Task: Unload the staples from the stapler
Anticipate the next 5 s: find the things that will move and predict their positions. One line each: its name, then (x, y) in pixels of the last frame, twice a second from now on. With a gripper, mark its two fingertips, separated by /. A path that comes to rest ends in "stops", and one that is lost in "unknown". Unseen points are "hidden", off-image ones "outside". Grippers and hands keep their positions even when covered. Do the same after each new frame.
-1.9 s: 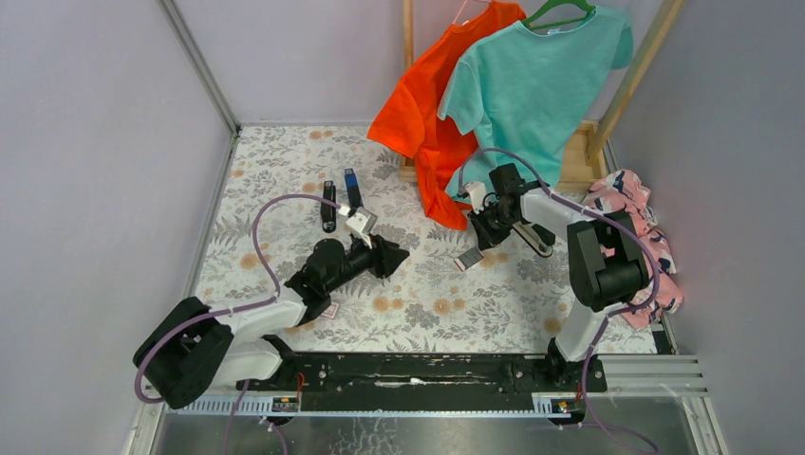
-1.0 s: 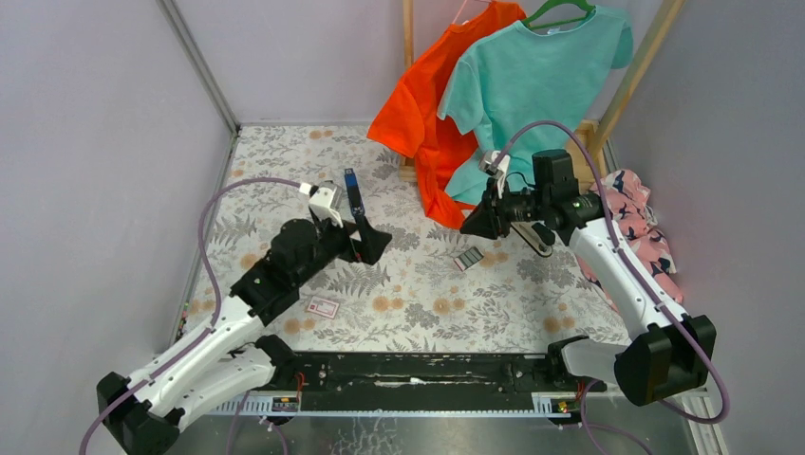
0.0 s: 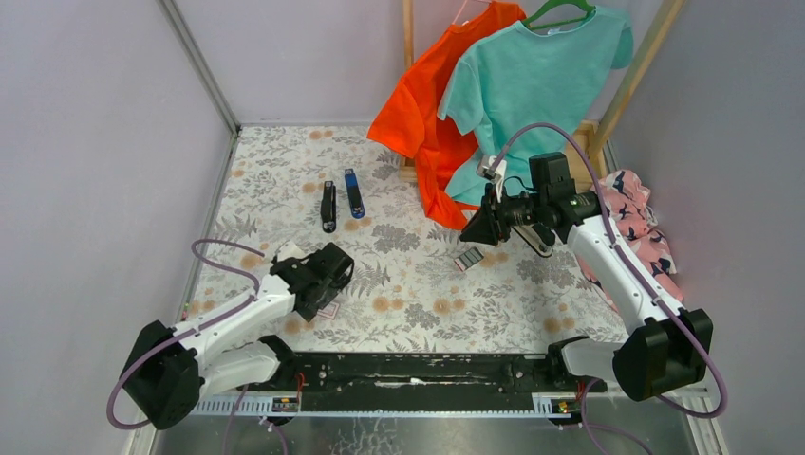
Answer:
red and white staple box sleeve: (323, 307) (323, 307) (323, 307) (348, 291) (394, 262) stops
robot's left gripper: (317, 307)/(340, 285) (313, 318)/(335, 291) (318, 315)/(337, 292) (344, 296)/(362, 279) (394, 271)/(414, 254) (380, 263)/(408, 269) (382, 237)/(403, 258) (386, 229)/(403, 256) (387, 223)/(407, 240) (367, 252)/(384, 253) (380, 256)/(390, 256)
robot's right gripper: (460, 237)/(462, 231) (460, 237)/(462, 232) (460, 236)/(462, 231) (462, 235)/(464, 230) (466, 234)/(468, 228) (472, 233)/(474, 228) (471, 254)/(470, 237) (475, 259)/(473, 240) stops

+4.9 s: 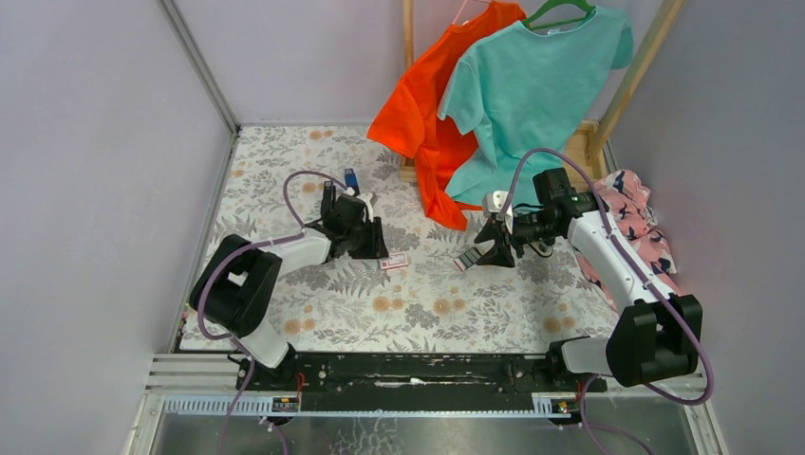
red and white staple box sleeve: (394, 261) (399, 261) (405, 261) (405, 261) (405, 261) (406, 263) (407, 264) (410, 268) (413, 272) stops
robot's left gripper: (378, 254)/(389, 254) (389, 263)/(398, 263) (387, 258)/(406, 267) (391, 255)/(408, 278) (396, 252)/(408, 272) (403, 249)/(412, 266) (406, 254)/(414, 270) (413, 259)/(418, 273) (417, 264)/(421, 278) stops
robot's right gripper: (477, 262)/(475, 242) (478, 263)/(476, 242) (488, 274)/(473, 243) (483, 269)/(468, 241) (481, 268)/(467, 240) (481, 265)/(466, 238) (480, 265)/(466, 238) (479, 265)/(465, 238) (478, 269)/(466, 248) (477, 269)/(469, 254) (471, 271)/(465, 258)

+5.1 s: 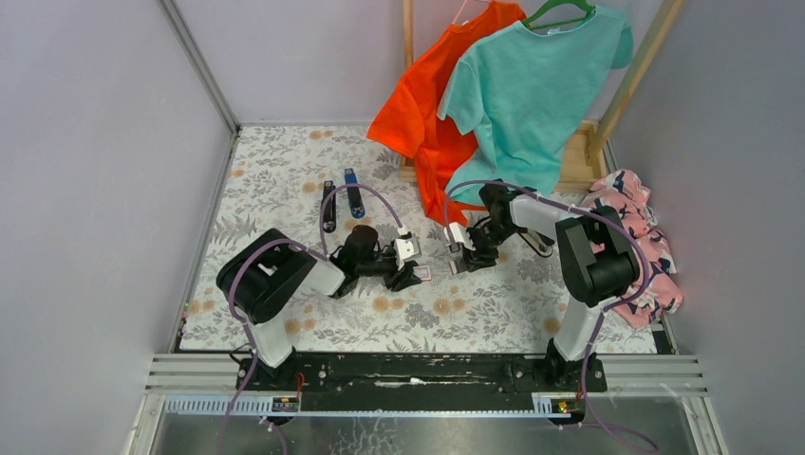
small tray of grey staples: (463, 264) (453, 266) (443, 268) (438, 269) (437, 270) (435, 270) (434, 271) (434, 271) (433, 271) (438, 271) (441, 270)
robot's left gripper: (420, 266)/(423, 280) (420, 266)/(424, 280) (416, 265)/(422, 284) (413, 268)/(419, 282) (414, 268)/(420, 282) (415, 268)/(420, 282) (415, 268)/(420, 281) (415, 268)/(420, 282) (416, 268)/(421, 282) (412, 264)/(421, 285) (407, 236)/(421, 263)
robot's right gripper: (469, 271)/(464, 258) (457, 274)/(453, 262) (456, 274)/(452, 262) (455, 274)/(451, 262) (451, 274)/(448, 262) (450, 275)/(446, 263) (449, 276)/(445, 264) (448, 277)/(445, 265) (446, 278)/(442, 265) (450, 279)/(443, 257) (458, 258)/(457, 232)

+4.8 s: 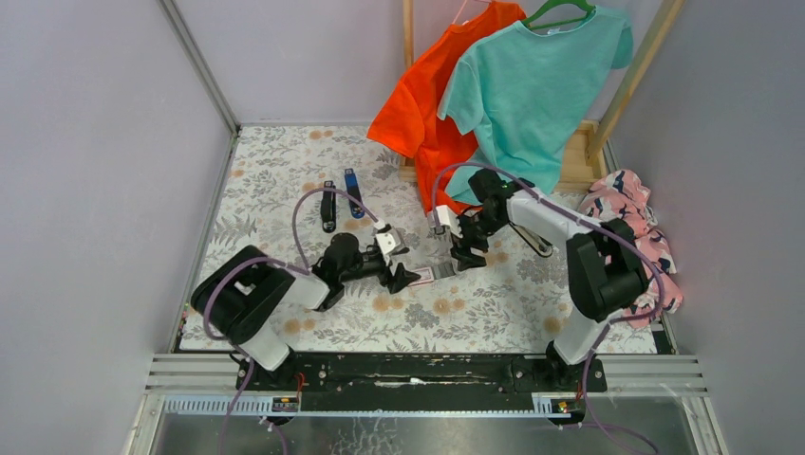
robot's left gripper: (411, 250)/(422, 274) (392, 222)/(411, 248) (372, 248)/(391, 248) (385, 280)/(398, 276) (394, 278)/(405, 274) (397, 277)/(406, 274) (398, 277)/(407, 274) (398, 277)/(407, 274) (400, 277)/(409, 274) stops
robot's right gripper: (459, 269)/(453, 245) (464, 239)/(469, 216) (464, 244)/(471, 239) (460, 256)/(464, 256) (454, 266)/(457, 267) (451, 267)/(455, 268) (457, 263)/(459, 264) (453, 269)/(455, 270) (452, 269)/(453, 270) (448, 271)/(449, 271) (443, 273)/(444, 273)

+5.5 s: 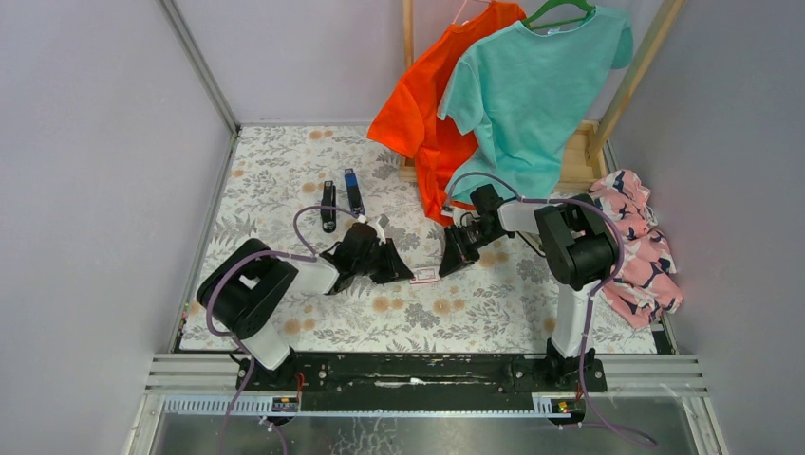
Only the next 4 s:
robot's left gripper: (411, 276)/(414, 275) (412, 276)/(415, 275) (402, 277)/(408, 276) (404, 281)/(404, 281) (413, 281)/(413, 281) (405, 281)/(405, 281) (382, 236)/(403, 242) (351, 175)/(383, 190) (340, 174)/(373, 191)
robot's right gripper: (440, 274)/(441, 274) (438, 274)/(442, 274) (444, 270)/(446, 270) (445, 271)/(445, 271) (440, 275)/(441, 275) (445, 271)/(445, 271) (461, 241)/(462, 240) (507, 160)/(535, 137) (516, 142)/(547, 131)

